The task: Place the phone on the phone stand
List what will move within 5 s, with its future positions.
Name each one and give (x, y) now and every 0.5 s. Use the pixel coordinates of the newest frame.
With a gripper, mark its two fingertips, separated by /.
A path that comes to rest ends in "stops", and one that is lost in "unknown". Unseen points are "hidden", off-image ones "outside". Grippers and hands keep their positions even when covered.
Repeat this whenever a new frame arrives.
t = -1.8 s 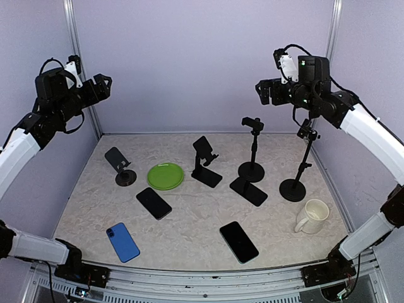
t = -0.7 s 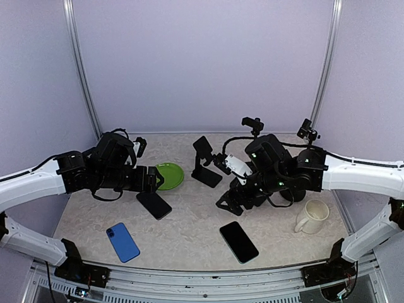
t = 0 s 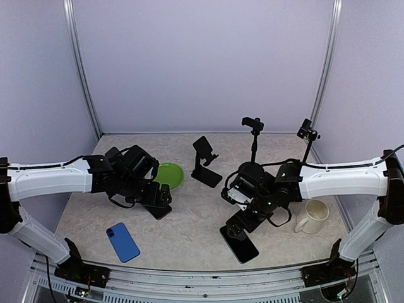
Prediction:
black phone with teal edge: (239, 242) (238, 242) (238, 243) (229, 240) (210, 233) (210, 234) (210, 234) (210, 234) (211, 233) (207, 220) (197, 194)
robot's left gripper: (146, 198)/(171, 201) (146, 198)/(170, 202) (141, 195)/(166, 198) (142, 195)/(166, 197) (141, 196)/(166, 198) (142, 196)/(166, 197) (142, 196)/(166, 197) (142, 196)/(166, 197) (143, 196)/(167, 198) (142, 197)/(166, 198) (155, 177)/(174, 174)
robot's right gripper: (229, 235)/(249, 218) (232, 249)/(253, 234) (232, 257)/(253, 242) (224, 246)/(239, 233) (212, 245)/(222, 228) (213, 250)/(226, 228) (214, 248)/(228, 229) (215, 247)/(229, 228) (217, 245)/(227, 229) (216, 238)/(226, 222) (200, 206)/(213, 190)

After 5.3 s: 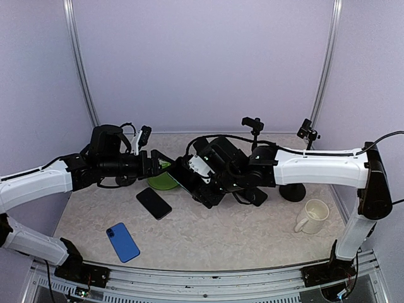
black phone with teal edge: (191, 179) (193, 177) (193, 174) (191, 175) (187, 181) (186, 179) (183, 172) (182, 172) (160, 162) (128, 140) (118, 139)
robot's left gripper: (162, 168)/(175, 164) (172, 171)/(180, 168) (180, 169)/(180, 169) (177, 169)/(178, 170) (173, 177)/(173, 178) (173, 170)/(173, 173) (170, 167)/(171, 172) (171, 167)/(171, 168) (150, 159)/(150, 159) (121, 137)/(122, 137) (111, 137)/(112, 137)
robot's right gripper: (196, 196)/(209, 180) (198, 192)/(211, 176) (197, 192)/(210, 175) (208, 172)/(221, 156) (204, 187)/(206, 176) (201, 188)/(201, 187) (199, 181)/(198, 180) (196, 182)/(195, 177) (203, 187)/(209, 175) (206, 195)/(216, 185) (206, 201)/(217, 191)

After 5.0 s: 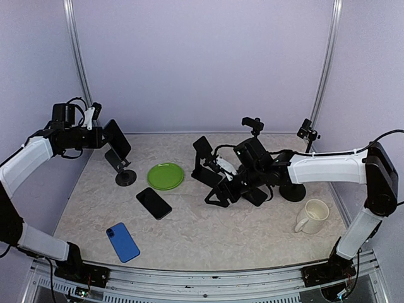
black phone with teal edge: (117, 140) (113, 145) (116, 145) (116, 149) (116, 151) (116, 152) (115, 153) (115, 154) (114, 155) (114, 155) hidden
robot's left gripper: (111, 137)/(111, 137) (107, 141)/(108, 141) (109, 141)/(109, 141) (110, 146)/(111, 146) (109, 147)/(110, 147) (110, 148)/(113, 148) (107, 150)/(114, 149) (104, 150)/(115, 148) (93, 141)/(110, 139) (130, 126)/(153, 130) (158, 150)/(181, 158)
robot's right gripper: (206, 201)/(217, 191) (205, 200)/(215, 191) (204, 203)/(213, 194) (200, 200)/(209, 192) (198, 202)/(207, 194) (198, 203)/(207, 194) (200, 206)/(210, 199) (201, 206)/(210, 198) (201, 206)/(211, 198) (204, 199)/(215, 188) (238, 203)/(252, 192)

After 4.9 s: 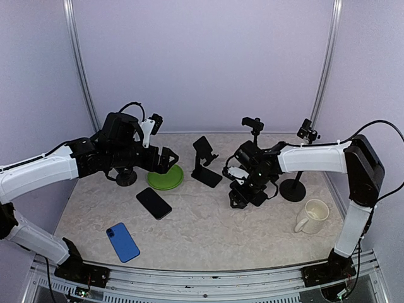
black phone: (248, 191) (248, 191) (248, 191) (248, 191) (238, 200) (231, 218) (230, 222) (231, 222) (225, 218) (212, 190) (205, 170)
robot's left gripper: (154, 150)/(176, 158) (153, 142)/(178, 148) (155, 139)/(178, 144) (158, 140)/(179, 146) (158, 142)/(180, 146) (158, 147)/(179, 153) (158, 152)/(179, 156) (157, 154)/(178, 157) (155, 163)/(175, 163) (161, 165)/(175, 161) (174, 160)/(182, 157)
robot's right gripper: (232, 206)/(245, 196) (245, 198)/(262, 187) (248, 200)/(266, 188) (245, 199)/(261, 189) (237, 205)/(250, 195) (229, 228)/(240, 216) (232, 236)/(245, 218) (235, 234)/(245, 219) (231, 232)/(241, 218) (215, 208)/(225, 193) (201, 182)/(214, 168)

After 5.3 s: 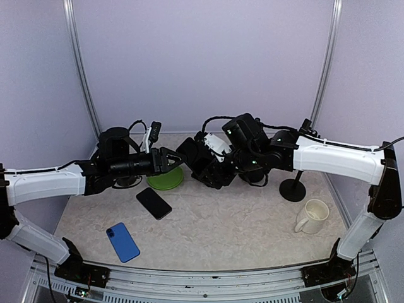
black phone: (202, 159) (201, 160) (193, 169) (191, 177) (195, 176) (196, 171) (196, 170) (196, 172) (195, 175) (195, 178) (196, 183)
robot's left gripper: (180, 160)/(186, 158) (190, 154)/(191, 153) (185, 162)/(186, 162) (183, 168)/(183, 169) (191, 165)/(191, 166) (193, 158)/(193, 159) (196, 156)/(196, 157) (195, 160)/(195, 161) (197, 163)/(197, 163) (197, 167)/(197, 167) (198, 172)/(199, 173)
robot's right gripper: (200, 178)/(213, 164) (199, 176)/(212, 162) (204, 171)/(216, 158) (206, 176)/(207, 169) (207, 180)/(207, 180) (207, 174)/(207, 174) (207, 171)/(207, 170) (225, 128)/(232, 122) (246, 113)/(260, 109) (249, 129)/(264, 125) (254, 132)/(262, 130)

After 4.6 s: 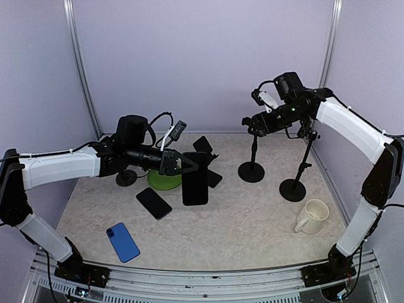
black phone: (195, 179) (196, 184) (196, 184) (196, 184) (193, 181) (184, 170) (176, 163) (176, 165) (176, 161) (173, 156) (172, 156)
black pole phone stand with clamp: (252, 155) (252, 155) (252, 155) (251, 158) (248, 166) (226, 181) (209, 191) (204, 197) stops
robot's left gripper: (197, 167)/(197, 168) (198, 173)/(199, 173) (200, 173)/(200, 174) (200, 174)/(201, 175) (195, 168)/(195, 168) (186, 160)/(186, 161) (178, 149)/(178, 149) (176, 151)/(177, 152) (178, 147)/(179, 148) (174, 142)/(174, 143) (172, 141)/(173, 142)
robot's right gripper: (249, 131)/(264, 127) (254, 131)/(261, 129) (256, 127)/(263, 125) (256, 127)/(261, 126) (257, 133)/(260, 131) (234, 144)/(236, 142) (221, 151)/(223, 148) (213, 164)/(214, 161) (215, 176)/(219, 166) (213, 178)/(215, 168) (213, 179)/(213, 170)

